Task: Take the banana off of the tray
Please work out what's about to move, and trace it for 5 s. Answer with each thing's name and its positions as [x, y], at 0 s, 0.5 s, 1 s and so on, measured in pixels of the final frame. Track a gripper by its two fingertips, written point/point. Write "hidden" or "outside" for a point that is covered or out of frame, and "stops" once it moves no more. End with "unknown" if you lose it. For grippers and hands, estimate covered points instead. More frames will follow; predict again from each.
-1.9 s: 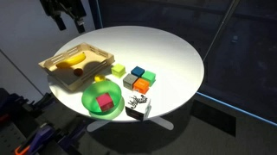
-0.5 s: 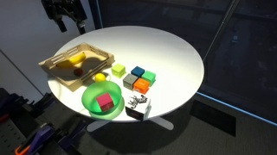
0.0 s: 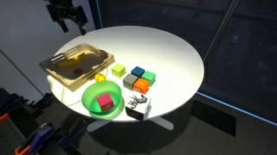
gripper: [84, 35]/[68, 33] [84, 43]/[69, 41] [82, 49]/[68, 46] [79, 55]/[67, 50] [79, 58]/[68, 53] [80, 60]/[70, 55] [81, 61]/[71, 57] [81, 63]/[74, 60] [81, 61]/[77, 59] [82, 59]/[77, 57] [81, 56]/[76, 54]

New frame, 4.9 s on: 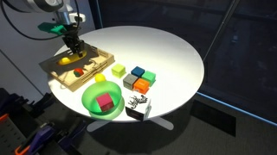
yellow banana: [72, 58] [80, 57] [88, 56] [96, 54] [103, 51] [109, 48] [114, 48] [119, 49] [122, 55] [126, 64] [128, 66]
gripper: [81, 57]/[76, 56] [83, 54]/[78, 53] [96, 54]/[91, 52] [105, 55]/[101, 52] [111, 52]/[108, 49] [118, 49]/[114, 46] [123, 48]/[119, 46] [128, 49]/[124, 47] [130, 53]/[126, 51] [132, 54]/[125, 51] [130, 52]/[121, 47]

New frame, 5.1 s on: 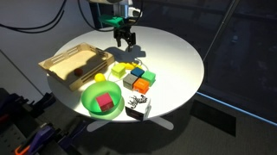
gripper: [129, 51]/[120, 47] [121, 46]/[111, 42] [111, 42]/[101, 38] [104, 35]/[93, 31] [96, 29]/[84, 25] [87, 24]/[75, 20] [80, 21]/[68, 17] stops

